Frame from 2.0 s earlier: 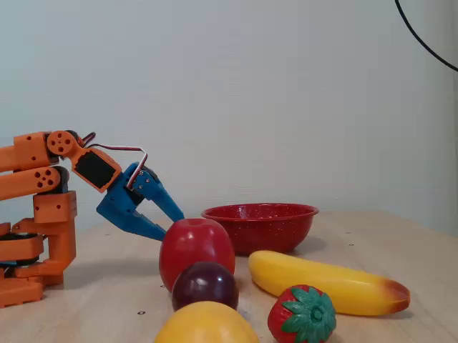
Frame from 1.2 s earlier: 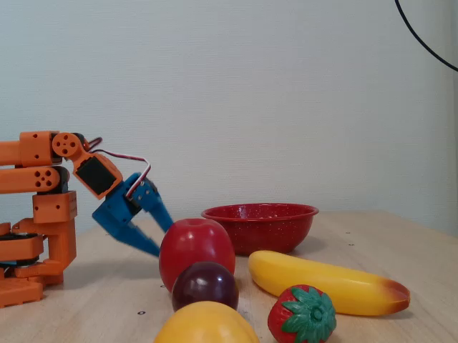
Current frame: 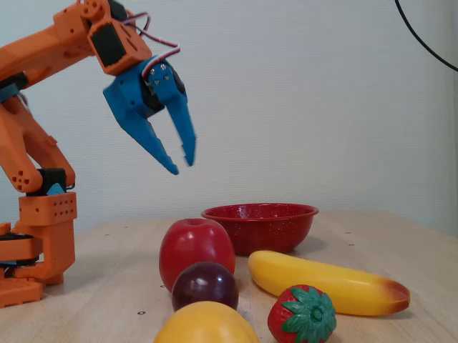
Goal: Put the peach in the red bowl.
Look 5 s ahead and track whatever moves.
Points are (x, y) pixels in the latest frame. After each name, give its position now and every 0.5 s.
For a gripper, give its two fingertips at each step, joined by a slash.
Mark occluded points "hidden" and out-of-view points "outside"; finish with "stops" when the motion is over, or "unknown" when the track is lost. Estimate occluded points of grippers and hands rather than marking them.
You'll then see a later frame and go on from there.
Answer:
blue gripper: (177, 173)/(191, 165) (135, 182)/(244, 106) (107, 219)/(250, 94) (103, 280)/(272, 135) (96, 342)/(288, 200) (99, 342)/(297, 247) (127, 342)/(329, 257) (130, 342)/(333, 259) (130, 342)/(332, 277) (130, 342)/(331, 285) (130, 342)/(321, 308)

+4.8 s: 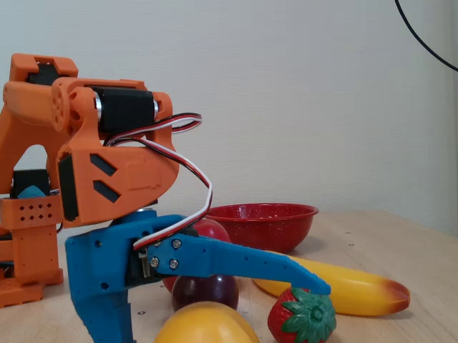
yellow-orange peach: (207, 342) (207, 342) (204, 342) (200, 342) (197, 342) (197, 342) (181, 341) (216, 215) (263, 59) (228, 87) (228, 162)
blue gripper: (130, 342)/(330, 290) (130, 342)/(308, 334) (129, 342)/(297, 342) (129, 342)/(290, 342) (129, 342)/(282, 342) (129, 342)/(282, 342) (122, 342)/(265, 342) (178, 234)/(280, 209) (250, 98)/(305, 42) (215, 116)/(260, 78) (210, 186)/(257, 160)

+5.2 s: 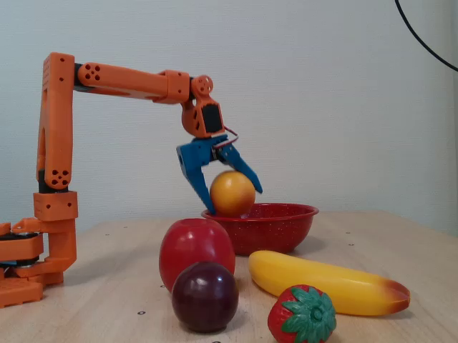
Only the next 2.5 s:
yellow-orange peach: (233, 194) (255, 209) (278, 224) (266, 224) (271, 226) (273, 226)
blue gripper: (214, 215)/(261, 192) (231, 189)/(267, 170) (248, 162)/(273, 147) (233, 129)/(237, 122) (209, 202)/(213, 193) (190, 230)/(199, 219)

